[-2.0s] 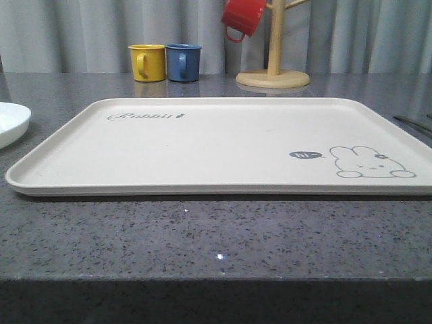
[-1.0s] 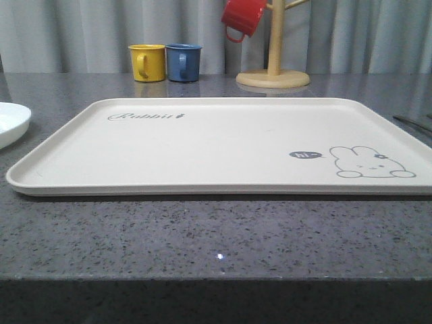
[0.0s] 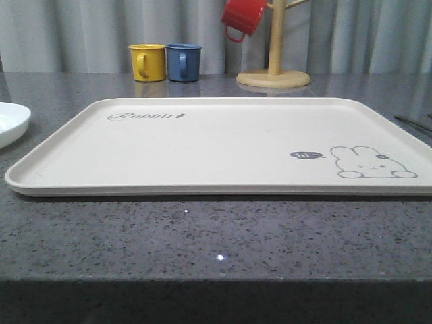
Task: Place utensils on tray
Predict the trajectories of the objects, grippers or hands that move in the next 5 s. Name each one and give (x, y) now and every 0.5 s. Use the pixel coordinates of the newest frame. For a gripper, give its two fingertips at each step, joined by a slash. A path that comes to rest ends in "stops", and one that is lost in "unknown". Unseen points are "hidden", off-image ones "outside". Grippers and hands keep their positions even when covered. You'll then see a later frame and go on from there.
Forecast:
white plate: (12, 124) (12, 124) (12, 124) (12, 124) (12, 124) (10, 123) (7, 102) (24, 11) (149, 63) (164, 127) (164, 132)
robot's left gripper: outside outside outside outside outside outside outside outside (199, 49)/(200, 50) (217, 128)/(218, 129) (212, 128)/(229, 140)

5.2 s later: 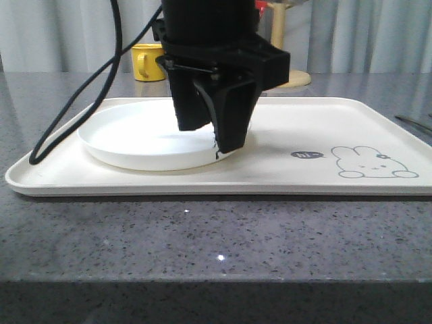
metal fork: (415, 124) (415, 124) (415, 124) (415, 124) (415, 124) (415, 124) (415, 124) (415, 124) (415, 122) (417, 85) (351, 79)
robot's left gripper: (209, 118)/(231, 133) (121, 29)/(122, 29) outside outside outside stops
robot's right gripper: outside outside outside outside outside outside outside outside outside outside (348, 59)/(355, 60)

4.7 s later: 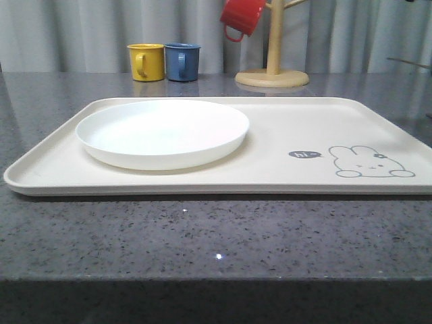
metal fork: (413, 63) (316, 87) (282, 140) stops
metal chopsticks: (429, 116) (429, 116) (429, 116) (429, 116) (429, 116) (429, 116) (429, 116) hidden hidden (351, 103) (332, 137)
robot's right gripper: outside (300, 77)/(306, 78) (275, 129)/(281, 129) (266, 122)/(293, 126) (313, 49)/(345, 47) outside outside outside outside (348, 101)/(362, 102) (329, 134)/(342, 135)

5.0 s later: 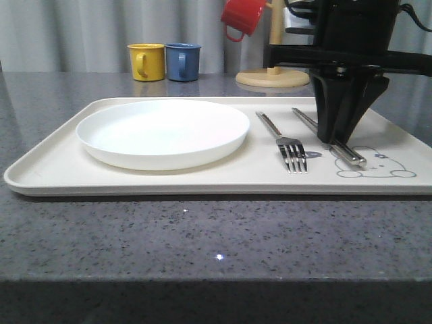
metal spoon: hidden hidden hidden hidden hidden hidden hidden hidden (398, 132) (391, 139) (383, 145)
robot's right gripper: (329, 134)/(342, 135) (320, 130)/(346, 132) (383, 53)/(419, 52) outside outside outside outside (408, 71)/(416, 72) (380, 118)/(387, 119) (370, 126)/(377, 126) (362, 129)/(378, 131)

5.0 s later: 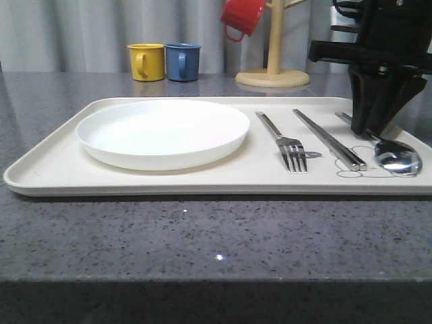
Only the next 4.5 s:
robot's right gripper: (361, 129)/(378, 131) (344, 37)/(372, 41) outside outside outside outside outside outside outside outside

